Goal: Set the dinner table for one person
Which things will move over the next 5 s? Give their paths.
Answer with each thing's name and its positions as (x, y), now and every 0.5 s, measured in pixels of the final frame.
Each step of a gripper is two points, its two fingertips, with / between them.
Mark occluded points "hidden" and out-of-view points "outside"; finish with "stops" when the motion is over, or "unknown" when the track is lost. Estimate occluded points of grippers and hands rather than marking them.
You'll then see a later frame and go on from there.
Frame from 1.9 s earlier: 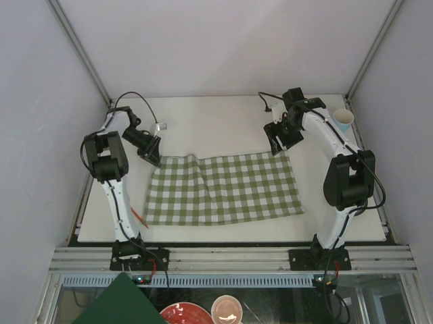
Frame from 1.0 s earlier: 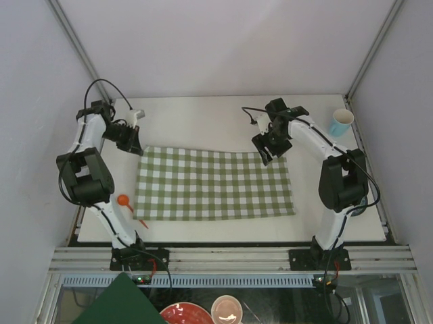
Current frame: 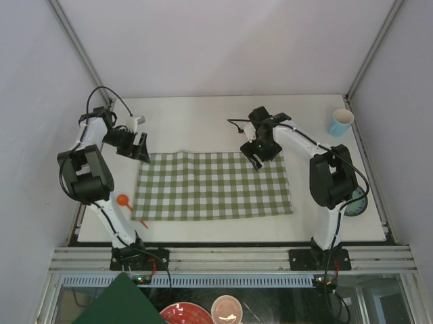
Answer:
robot's left gripper: (137, 158)/(150, 162) (137, 163)/(151, 167) (129, 165)/(146, 173) (129, 165)/(147, 174) (139, 165)/(155, 175) (177, 155)/(188, 167) (185, 158)/(196, 168) (187, 158)/(198, 167) (171, 170)/(182, 180) (155, 184)/(167, 195) (147, 187)/(161, 195)
robot's right gripper: (257, 170)/(269, 160) (260, 169)/(272, 159) (268, 163)/(268, 163) (269, 162)/(269, 162) (272, 158)/(272, 158) (282, 156)/(282, 156) (278, 140)/(278, 140) (281, 125)/(281, 125) (294, 146)/(297, 145) (292, 158)/(296, 157) (290, 158)/(294, 157)

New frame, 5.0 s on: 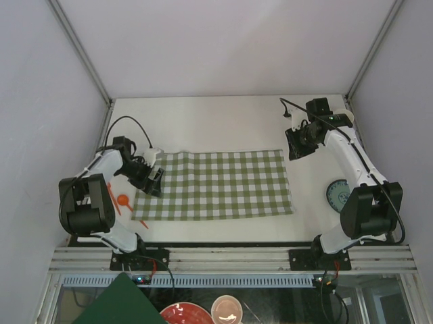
green checkered cloth: (211, 186) (211, 186) (211, 186) (212, 186) (213, 186) (216, 186) (216, 186) (217, 181) (215, 178) stops
robot's left gripper: (148, 187)/(161, 195) (140, 187)/(155, 193) (136, 187)/(152, 191) (139, 186)/(154, 189) (142, 186)/(153, 189) (143, 187)/(150, 188) (145, 187)/(145, 187) (147, 171)/(147, 171) (145, 162)/(145, 162) (151, 148)/(151, 148) (135, 158)/(146, 160)
robot's right gripper: (290, 158)/(294, 157) (290, 159)/(294, 157) (288, 160)/(292, 158) (288, 160)/(292, 158) (288, 160)/(292, 158) (288, 160)/(292, 158) (287, 160)/(290, 158) (286, 161)/(290, 159) (281, 163)/(284, 161) stops

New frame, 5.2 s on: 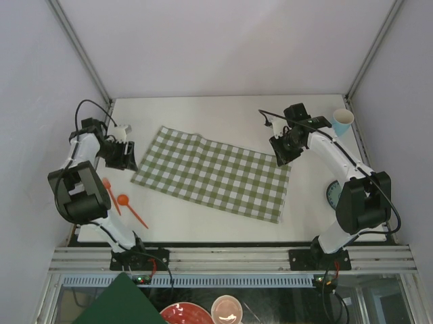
green checkered cloth: (214, 175) (214, 175) (214, 175) (216, 174) (220, 174) (223, 173) (223, 173) (223, 173) (223, 173) (226, 173) (230, 172)
robot's left gripper: (126, 168)/(138, 169) (134, 177)/(143, 177) (130, 176)/(140, 177) (135, 180)/(140, 180) (142, 178)/(142, 178) (147, 166)/(147, 166) (153, 151)/(153, 151) (140, 165)/(149, 166) (142, 173)/(151, 173) (146, 175)/(150, 175) (155, 174)/(155, 174)
robot's right gripper: (278, 165)/(282, 163) (278, 165)/(281, 163) (278, 165)/(281, 163) (278, 165)/(281, 163) (274, 166)/(277, 164) (256, 172)/(265, 164) (226, 164)/(233, 153) (210, 167)/(216, 156) (214, 160)/(221, 149) (215, 160)/(222, 149) (207, 165)/(214, 153)

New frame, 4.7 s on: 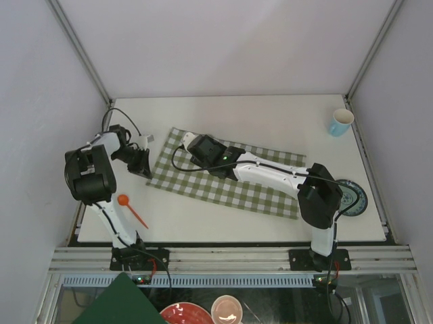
green checkered cloth: (228, 173) (232, 171) (232, 170) (232, 170) (232, 170) (232, 170) (230, 172) (222, 180) (220, 178) (209, 171) (194, 169)
robot's left gripper: (152, 177)/(152, 177) (156, 169)/(156, 169) (156, 164)/(156, 164) (158, 163)/(158, 163) (157, 158)/(157, 158) (157, 158)/(157, 158) (150, 157)/(158, 158) (141, 154)/(153, 154) (134, 156)/(146, 155) (130, 158)/(143, 158) (127, 160)/(141, 160)
robot's right gripper: (215, 160)/(222, 149) (202, 175)/(207, 162) (197, 174)/(203, 161) (177, 186)/(181, 172) (175, 185)/(180, 173) (177, 180)/(177, 179) (175, 174)/(175, 174) (169, 152)/(169, 152) (174, 144)/(174, 144) (174, 124)/(175, 124) (173, 114)/(173, 114)

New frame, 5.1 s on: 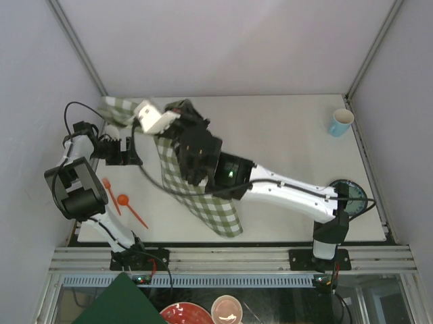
green checkered cloth: (189, 169) (233, 164) (246, 163) (242, 159) (242, 159) (242, 159) (242, 159) (242, 159) (242, 155) (235, 154) (227, 149)
robot's left gripper: (127, 163)/(142, 163) (127, 165)/(142, 164) (131, 170)/(145, 169) (131, 170)/(145, 170) (132, 172)/(145, 172) (134, 176)/(147, 175) (134, 177)/(148, 177) (134, 177)/(147, 177) (133, 177)/(146, 177) (129, 174)/(143, 175) (127, 177)/(141, 178)
robot's right gripper: (189, 98)/(189, 98) (275, 76)/(275, 76) (251, 95)/(251, 95) (246, 116)/(256, 107) (268, 158)/(276, 151) (260, 183)/(268, 175) (256, 188)/(264, 181) (258, 187)/(260, 185) (240, 165)/(240, 165) (200, 177)/(200, 177) (195, 150)/(195, 150)

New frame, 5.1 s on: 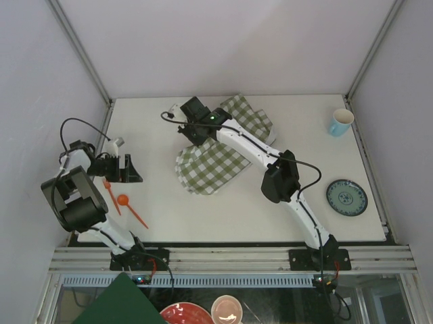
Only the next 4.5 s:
green checkered cloth: (225, 146) (219, 140) (214, 134) stops
robot's left gripper: (129, 179)/(142, 180) (130, 181)/(143, 182) (134, 182)/(146, 182) (146, 179)/(156, 184) (170, 155)/(181, 162) (169, 159)/(181, 165) (170, 161)/(183, 166) (170, 161)/(184, 167) (169, 162)/(183, 168) (168, 164)/(182, 171)
robot's right gripper: (194, 143)/(194, 143) (191, 122)/(191, 122) (189, 118)/(189, 117) (185, 133)/(198, 115) (237, 118)/(256, 103) (257, 123)/(277, 113) (263, 129)/(284, 121) (274, 125)/(293, 125) (260, 129)/(271, 129) (267, 132)/(269, 132)

